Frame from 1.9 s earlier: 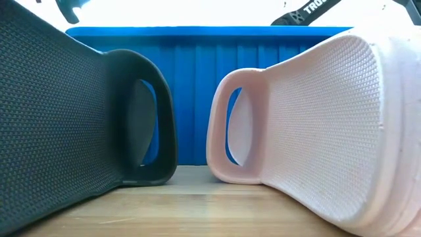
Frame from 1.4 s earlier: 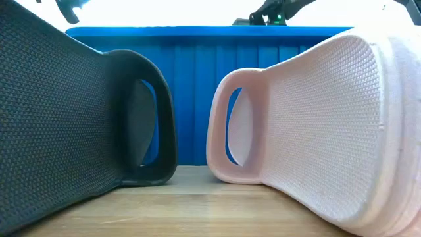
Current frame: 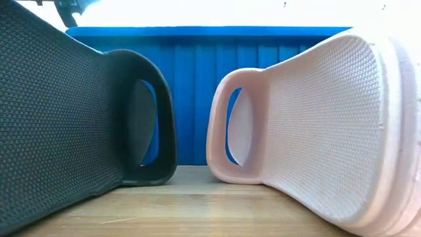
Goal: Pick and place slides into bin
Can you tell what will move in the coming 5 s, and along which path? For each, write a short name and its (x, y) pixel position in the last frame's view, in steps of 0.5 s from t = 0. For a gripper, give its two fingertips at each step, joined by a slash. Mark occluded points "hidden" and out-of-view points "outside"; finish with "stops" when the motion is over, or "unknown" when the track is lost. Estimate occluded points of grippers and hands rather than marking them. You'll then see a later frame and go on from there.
pink slide sandal: (316, 128) (316, 128) (316, 128) (316, 128) (316, 128) (316, 128) (316, 128) (319, 128) (324, 127) (305, 100) (270, 55)
left gripper: (72, 31)/(78, 29) (74, 33)/(81, 31) (76, 35)/(82, 33) (75, 36)/(82, 34) (75, 38)/(81, 36) (74, 38)/(80, 36) stops
right gripper: outside outside outside outside outside (208, 30)/(216, 30) (210, 49)/(224, 51) (216, 77)/(230, 82) (224, 101)/(233, 110) outside outside

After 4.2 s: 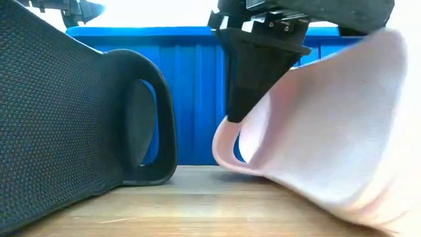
pink slide sandal: (326, 126) (291, 82) (257, 37) (230, 2) (235, 4) (241, 7) (249, 26) (255, 38) hidden hidden hidden
left gripper: (73, 40)/(80, 38) (73, 41)/(79, 39) (73, 42)/(79, 40) (72, 42)/(78, 40) (68, 37)/(74, 35) (64, 32)/(70, 30) (63, 37)/(69, 35) (62, 41)/(68, 39) stops
right gripper: (228, 111)/(234, 121) outside outside outside outside outside outside (255, 47)/(261, 48) (250, 69)/(257, 70) (257, 79)/(263, 80) (257, 99)/(263, 100)

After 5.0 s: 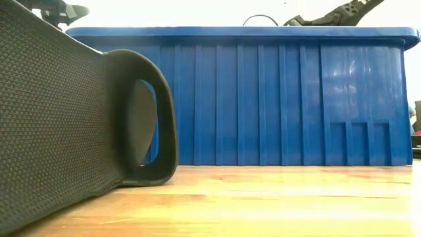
left gripper: (60, 43)/(67, 41) (61, 45)/(67, 43) (61, 45)/(68, 43) (61, 45)/(68, 43) (61, 45)/(68, 43) (63, 44)/(69, 42) (66, 39)/(73, 37) (69, 35)/(76, 33) outside outside outside
right gripper: (257, 99)/(263, 100) (268, 106)/(275, 107) (276, 112)/(285, 113) (272, 111)/(285, 112) (262, 105)/(279, 106) (257, 92)/(272, 93) (257, 76)/(271, 77) (260, 56)/(272, 58) (277, 26)/(286, 26) (295, 3)/(301, 2) (309, 4)/(318, 5)

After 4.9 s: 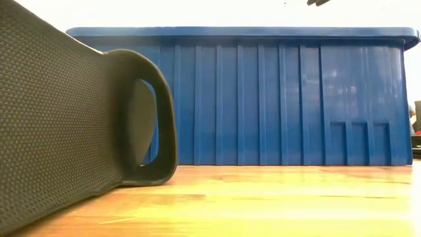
black slide sandal: hidden hidden hidden hidden hidden (43, 30) (56, 23) (79, 11) (102, 0) (209, 1) (233, 19)
right gripper: (308, 4)/(317, 5) (314, 6)/(323, 6) (316, 14)/(324, 14) (316, 16)/(324, 17) (315, 16)/(323, 17) (315, 16)/(323, 17) (314, 16)/(322, 16) (313, 15)/(322, 16) (312, 14)/(321, 16) outside outside

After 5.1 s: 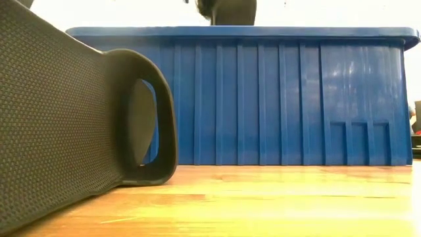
left gripper: (217, 20)/(224, 20) (227, 66)/(234, 66) (231, 88)/(238, 88) (234, 103)/(240, 103) (228, 105)/(243, 105) (222, 102)/(242, 102) (215, 82)/(234, 82) (207, 53)/(224, 53) outside outside outside

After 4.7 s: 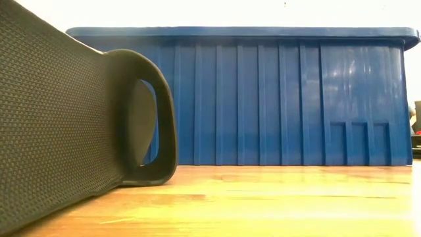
left gripper: outside outside outside (28, 53)/(45, 50) (37, 58)/(47, 56) (33, 59)/(39, 57) outside outside outside outside (212, 61)/(220, 61)

